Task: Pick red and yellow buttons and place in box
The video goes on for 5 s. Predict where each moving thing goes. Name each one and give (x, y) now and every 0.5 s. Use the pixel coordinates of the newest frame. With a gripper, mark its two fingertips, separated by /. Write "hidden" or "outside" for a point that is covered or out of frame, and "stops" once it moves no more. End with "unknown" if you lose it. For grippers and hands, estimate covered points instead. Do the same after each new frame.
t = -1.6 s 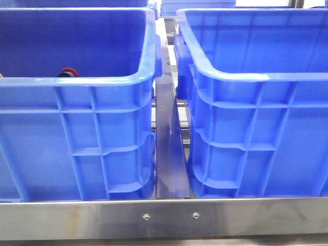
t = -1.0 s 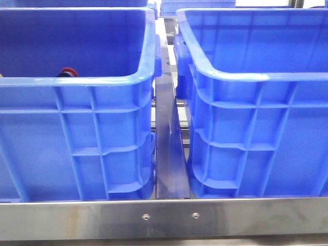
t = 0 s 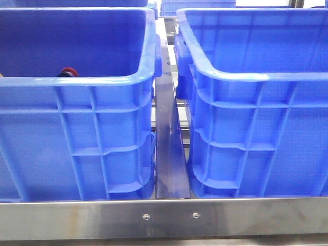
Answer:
red push button: (64, 79) (64, 79) (64, 79) (64, 79) (64, 79) (61, 72) (59, 64) (57, 57) hidden hidden hidden
left gripper: outside outside outside (0, 23)/(27, 25) (11, 57)/(53, 60) (23, 59)/(56, 62) (35, 61)/(60, 64) (47, 63)/(64, 66) outside outside outside

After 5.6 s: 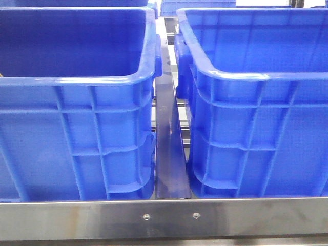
right gripper: outside outside outside outside outside outside outside outside outside (264, 63)/(283, 63) (259, 68)/(280, 68)

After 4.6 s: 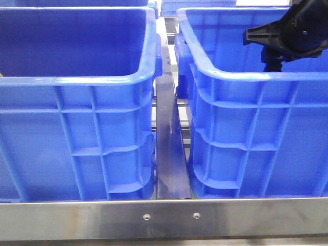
right gripper: (264, 63)/(283, 63) (258, 69)/(279, 69) (248, 73)/(279, 74) (251, 52)/(299, 55) (270, 20)/(320, 24) outside outside outside outside outside outside

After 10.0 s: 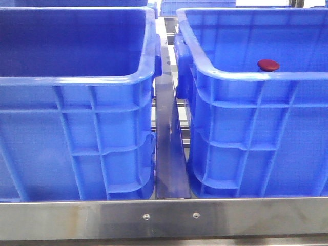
yellow push button: hidden hidden hidden hidden (302, 7) hidden hidden hidden hidden (319, 74) (319, 74)
right gripper: outside outside outside outside (299, 9)/(317, 11) (305, 33)/(322, 35) (311, 57)/(327, 59) (308, 66)/(327, 68) (301, 70)/(327, 72) (303, 55)/(327, 58) outside

